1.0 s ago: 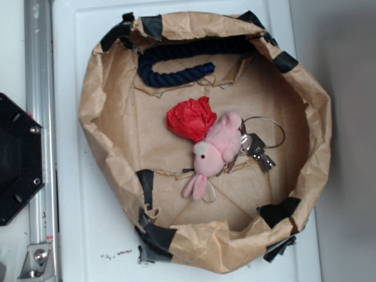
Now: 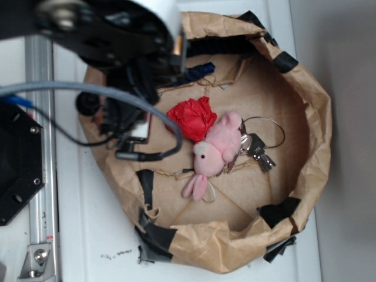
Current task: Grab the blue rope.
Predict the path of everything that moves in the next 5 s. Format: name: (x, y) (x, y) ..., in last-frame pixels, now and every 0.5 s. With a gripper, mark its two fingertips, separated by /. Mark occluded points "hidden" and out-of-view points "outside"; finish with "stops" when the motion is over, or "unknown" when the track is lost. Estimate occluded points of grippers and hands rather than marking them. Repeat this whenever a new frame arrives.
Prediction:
red crumpled paper ball: (191, 119) (191, 119) (191, 119) (191, 119) (191, 119) (192, 119) (195, 118) (198, 118) (200, 117) (201, 115) (202, 114)
black robot gripper: (126, 94)/(147, 59) (141, 101)/(162, 68) (140, 93)/(163, 62) (139, 83)/(164, 53) (141, 84)/(165, 54) (147, 84)/(171, 54) (164, 82)/(187, 52) (165, 82)/(189, 52) (165, 82)/(188, 54) (165, 81)/(185, 55) (166, 79)/(182, 58)

